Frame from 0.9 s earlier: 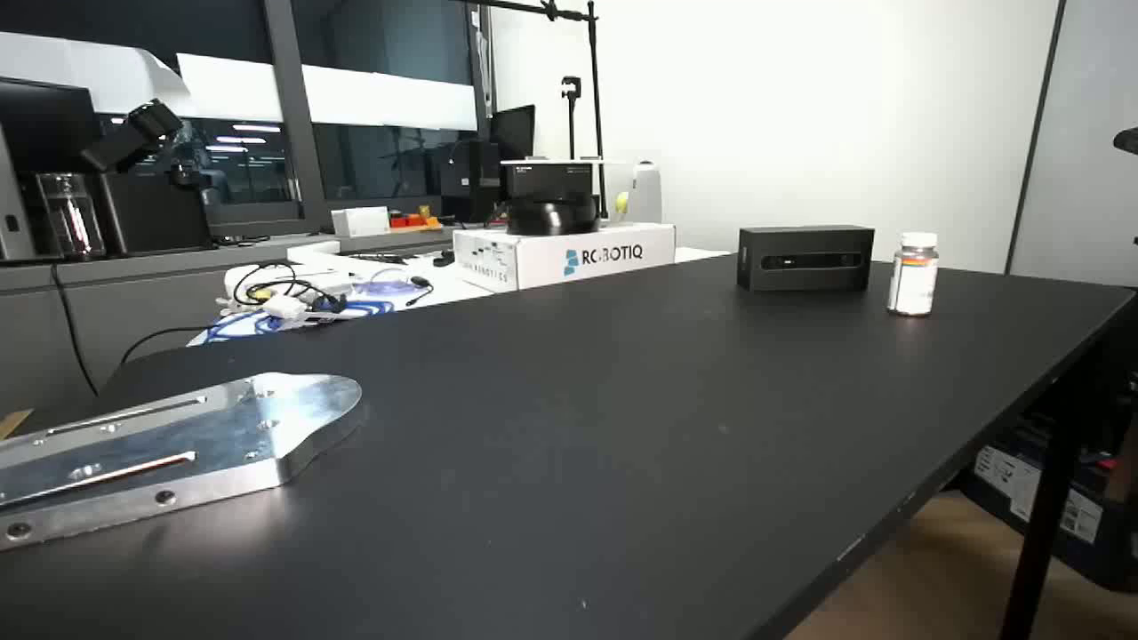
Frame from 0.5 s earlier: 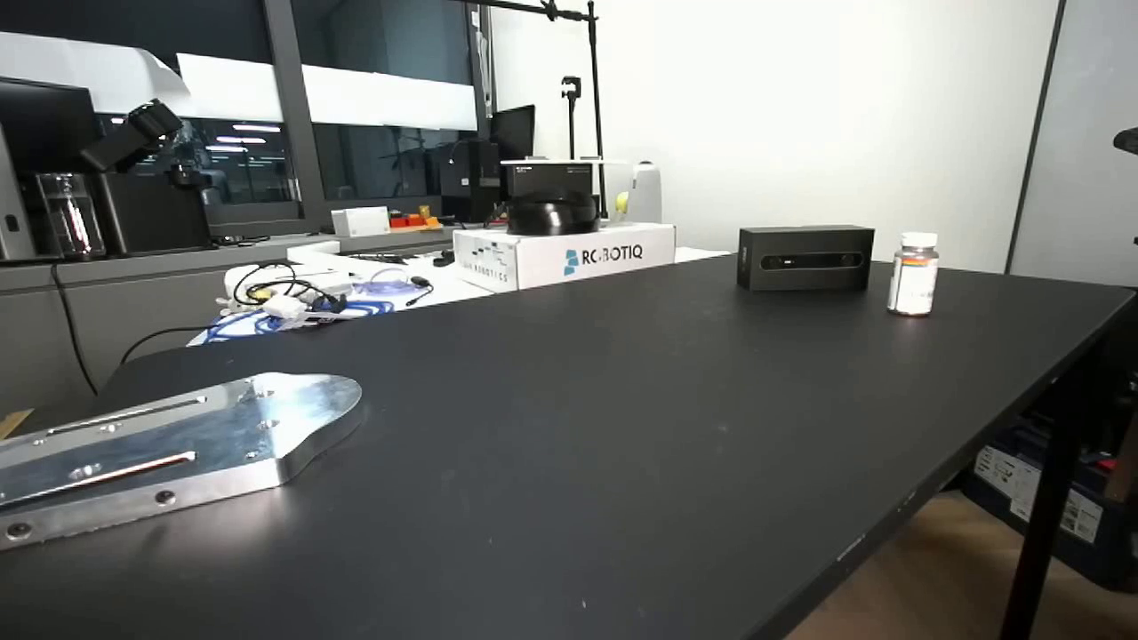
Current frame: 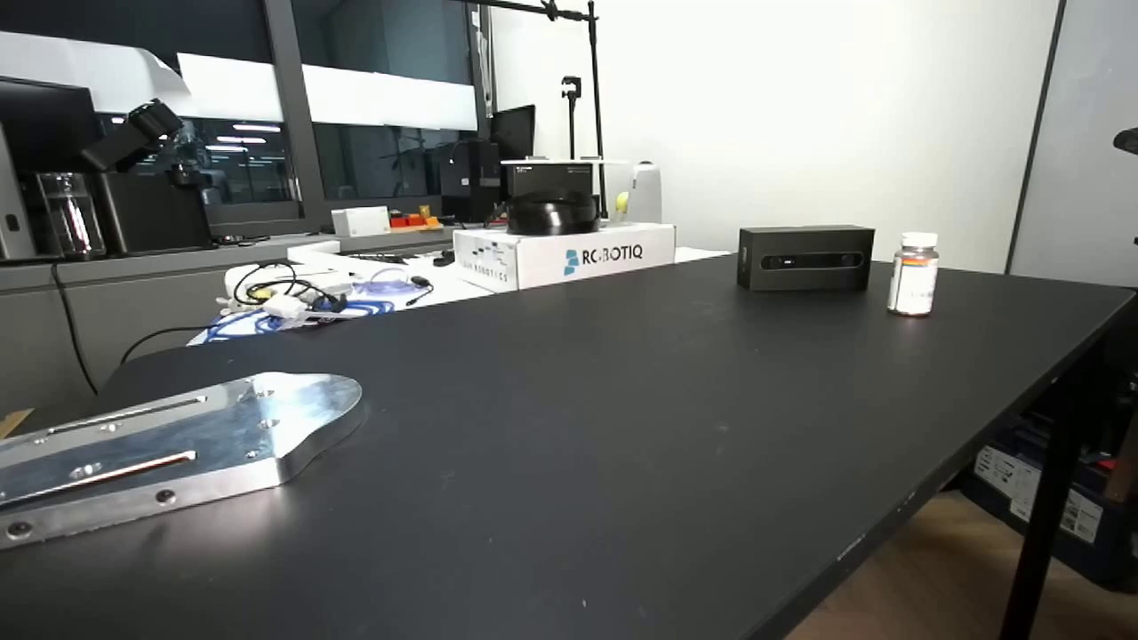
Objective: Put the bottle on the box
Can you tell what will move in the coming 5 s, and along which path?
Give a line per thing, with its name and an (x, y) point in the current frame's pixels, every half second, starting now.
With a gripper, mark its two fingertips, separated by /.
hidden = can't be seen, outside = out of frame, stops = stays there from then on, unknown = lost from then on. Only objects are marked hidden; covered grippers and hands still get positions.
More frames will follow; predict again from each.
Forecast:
white pill bottle: (914, 276) (914, 276) (914, 276) (914, 276) (914, 276) (914, 276) (914, 276) (908, 273) (868, 239) (826, 172) (826, 150)
black two-finger gripper: outside outside outside (905, 183)/(985, 176) (905, 199)/(984, 191) (897, 220)/(975, 214) (884, 236)/(956, 232) (888, 240)/(931, 238) (854, 208)/(891, 209) (816, 142)/(851, 144) (817, 122)/(851, 124)

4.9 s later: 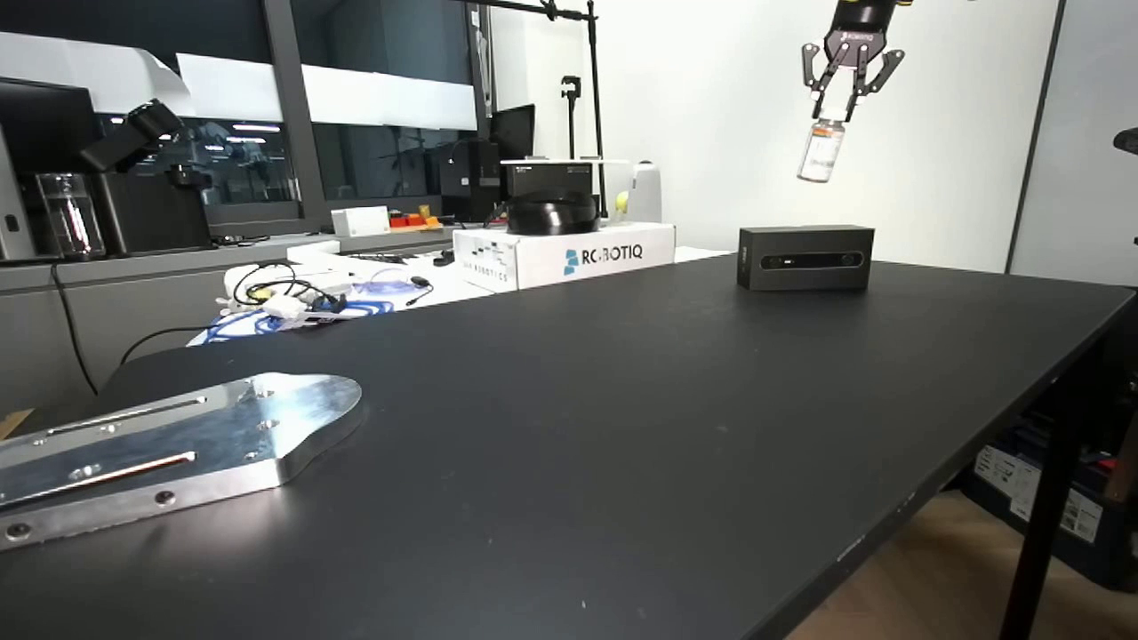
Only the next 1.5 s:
white pill bottle: (823, 146) (845, 180) (850, 194) (850, 194)
black two-finger gripper: (814, 117)/(848, 119) (833, 155)/(867, 155) (827, 156)/(876, 156) (805, 103)/(870, 107)

